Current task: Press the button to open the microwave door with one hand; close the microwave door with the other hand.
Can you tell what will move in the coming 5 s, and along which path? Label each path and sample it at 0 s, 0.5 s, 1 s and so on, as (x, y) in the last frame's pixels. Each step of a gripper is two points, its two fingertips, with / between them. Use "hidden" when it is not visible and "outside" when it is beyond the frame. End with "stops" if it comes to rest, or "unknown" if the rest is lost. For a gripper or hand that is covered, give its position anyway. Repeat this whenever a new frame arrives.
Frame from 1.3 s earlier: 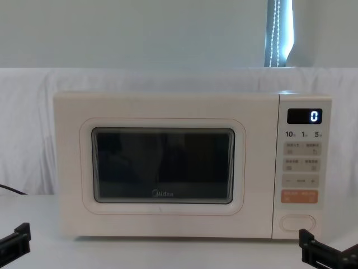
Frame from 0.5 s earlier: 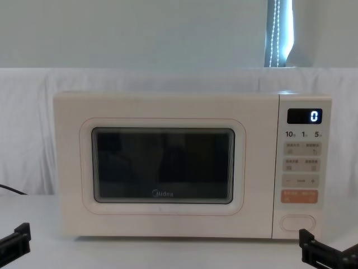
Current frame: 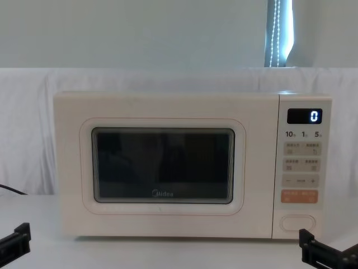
right gripper: (304, 235)/(357, 223) (308, 234)/(356, 224) (312, 233)/(354, 225) (318, 231)/(350, 226) (327, 231)/(344, 228) (335, 231)/(340, 229) (329, 228)/(334, 227) (314, 225)/(319, 223) (307, 224)/(312, 223) (302, 226)/(307, 224) (298, 224)/(302, 222)

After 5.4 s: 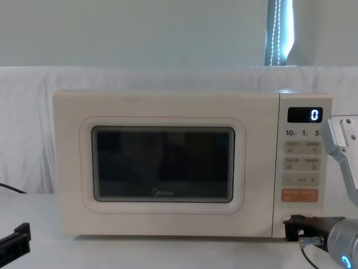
cream microwave door: (166, 165) (166, 165) (166, 165) (166, 165) (166, 165) (166, 167) (160, 172) (124, 180) (95, 187) (86, 188) (86, 188)
right gripper: (294, 221)/(299, 220) (296, 222)/(300, 220) (297, 222)/(302, 221) (298, 223)/(303, 222) (298, 224)/(303, 222) (296, 224)/(301, 223) (293, 226)/(298, 224) (293, 228)/(298, 226) (296, 228)/(301, 226) (306, 219)/(311, 217) (334, 216)/(357, 215)

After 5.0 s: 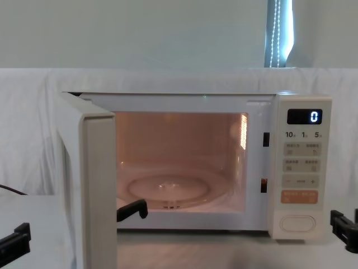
right gripper: (334, 216)/(357, 215) (339, 224)/(350, 222) (342, 229)/(345, 226) stops

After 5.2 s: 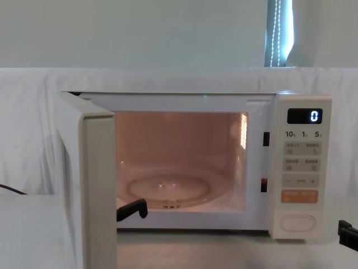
cream microwave door: (86, 188) (86, 188) (86, 188) (86, 188) (111, 187) (144, 186) (159, 182) (167, 177) (168, 171) (168, 168) (167, 166)
left gripper: outside outside (1, 141)/(0, 138) (27, 132)/(25, 129) (85, 122)/(83, 119) (132, 114)/(129, 112) (153, 118)/(150, 115) (164, 117)/(162, 115) (169, 118)/(166, 116) (174, 119)/(171, 116) (177, 118)/(175, 116)

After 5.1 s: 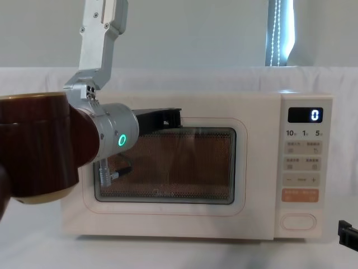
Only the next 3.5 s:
left gripper: (178, 118)/(175, 115) (180, 119)/(177, 116) (179, 120)/(176, 117) (142, 121)/(138, 118) (95, 122)/(91, 119) (41, 162)/(36, 158) (27, 189)/(23, 186) (24, 211)/(21, 208)

